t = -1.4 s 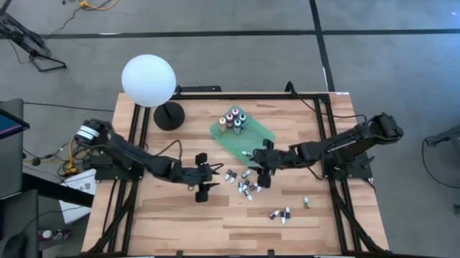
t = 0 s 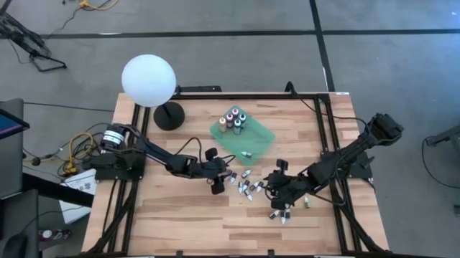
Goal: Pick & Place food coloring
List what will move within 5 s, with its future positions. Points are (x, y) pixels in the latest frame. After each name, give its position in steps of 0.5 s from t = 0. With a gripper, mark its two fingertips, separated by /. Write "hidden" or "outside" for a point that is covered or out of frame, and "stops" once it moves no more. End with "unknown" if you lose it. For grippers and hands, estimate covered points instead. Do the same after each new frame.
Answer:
dark food coloring bottle: (228, 175) (228, 174) (229, 174) (229, 173) (231, 167) (235, 153) (241, 148) (245, 145) (241, 148) stops
robot's left gripper: (229, 167)/(230, 175) (228, 168)/(230, 175) (228, 169)/(228, 174) (228, 170)/(228, 173) (230, 167)/(230, 170) (234, 151)/(235, 154) (240, 148)/(241, 150) (247, 143)/(248, 146) (244, 142)/(246, 146) (246, 148)/(248, 154) (232, 174)/(232, 180)

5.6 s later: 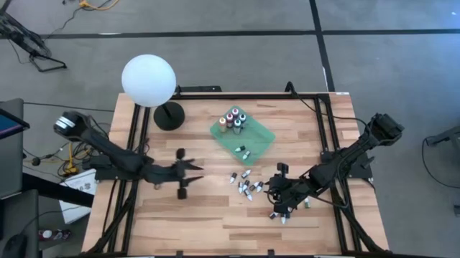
green food coloring bottle: (307, 203) hidden (307, 203) hidden hidden hidden hidden hidden (286, 185) (264, 169) (255, 160)
robot's left gripper: (204, 170)/(204, 176) (191, 168)/(192, 175) stops
robot's right gripper: (264, 191)/(265, 185) (278, 196)/(279, 190) (307, 210)/(310, 206) (307, 204)/(311, 200) (306, 203)/(310, 200) (306, 204)/(310, 201) (306, 203)/(310, 201) (304, 201)/(306, 199) (284, 186)/(286, 183) (263, 170)/(265, 167) (247, 150)/(248, 147)

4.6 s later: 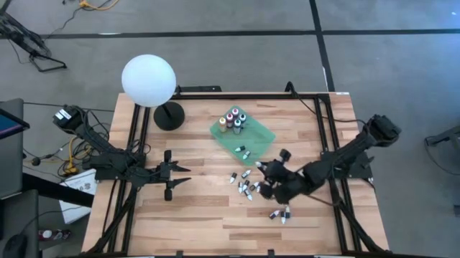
dark food coloring bottle: (240, 149) (240, 149) (240, 149) (240, 149) (238, 145) (236, 140) (235, 136) stops
green food coloring bottle: (260, 166) (254, 158) (248, 150) (245, 147) hidden hidden (252, 156) stops
robot's left gripper: (191, 171)/(191, 178) (191, 172)/(191, 178) (191, 171)/(191, 177) (191, 171)/(191, 177) (191, 171)/(191, 177) (193, 174)/(193, 180) (210, 175)/(210, 181) (230, 175)/(231, 181) (232, 170)/(234, 178) stops
robot's right gripper: (258, 167)/(260, 163) (246, 147)/(248, 144) (244, 150)/(246, 148) (243, 149)/(244, 146) (242, 150)/(245, 145) (242, 148)/(245, 141) (259, 159)/(262, 151) (275, 176)/(277, 169) (282, 184)/(284, 177) stops

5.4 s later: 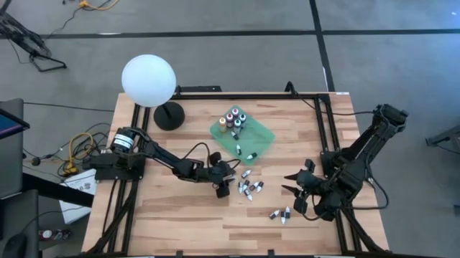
dark food coloring bottle: (232, 176) (232, 174) (232, 173) (233, 173) (237, 163) (241, 151) (241, 149) (241, 147) (246, 148) stops
robot's left gripper: (232, 170)/(234, 179) (231, 171)/(232, 176) (231, 170)/(232, 174) (233, 171)/(234, 175) (239, 161)/(240, 165) (243, 149)/(244, 152) (241, 144)/(243, 148) (241, 143)/(242, 148) (243, 149)/(244, 154) (231, 173)/(231, 178) (223, 183)/(222, 188)
robot's right gripper: (282, 185)/(284, 178) (282, 185)/(284, 178) (281, 187)/(283, 179) (282, 187)/(283, 180) (282, 187)/(284, 180) (281, 186)/(283, 179) (281, 186)/(283, 179) (281, 186)/(283, 179) (281, 189)/(283, 182) (284, 205)/(286, 198) (286, 213)/(289, 209)

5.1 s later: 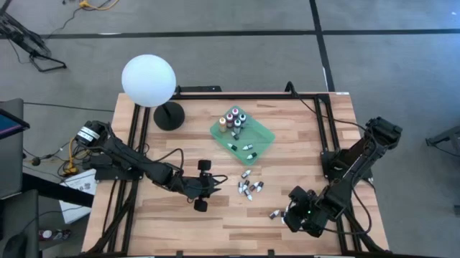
robot's left gripper: (221, 183)/(221, 188) (221, 182)/(220, 187) (221, 183)/(220, 187) (221, 183)/(220, 188) (220, 182)/(220, 187) (220, 182)/(220, 187) (220, 175)/(221, 180) (213, 164)/(214, 169) stops
robot's right gripper: (287, 214)/(290, 210) (288, 216)/(291, 213) (288, 216)/(292, 213) (286, 213)/(289, 209) (286, 212)/(289, 208) (282, 207)/(284, 204) (264, 189)/(265, 186) (254, 156)/(256, 153) (252, 147)/(253, 144) (252, 143)/(254, 140) (251, 146)/(255, 140)

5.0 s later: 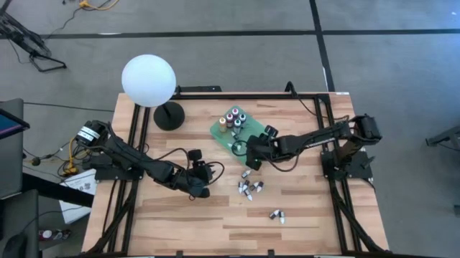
robot's left gripper: (214, 166)/(215, 171) (229, 182)/(227, 187) (241, 184)/(239, 190) (244, 184)/(240, 191) (244, 186)/(240, 193) (241, 184)/(238, 191) (240, 185)/(238, 189) (240, 185)/(238, 188) (242, 166)/(242, 170) (243, 147)/(243, 150) (243, 143)/(242, 148)
robot's right gripper: (251, 146)/(255, 140) (259, 163)/(261, 157) (273, 185)/(275, 177) (280, 199)/(282, 191) stops

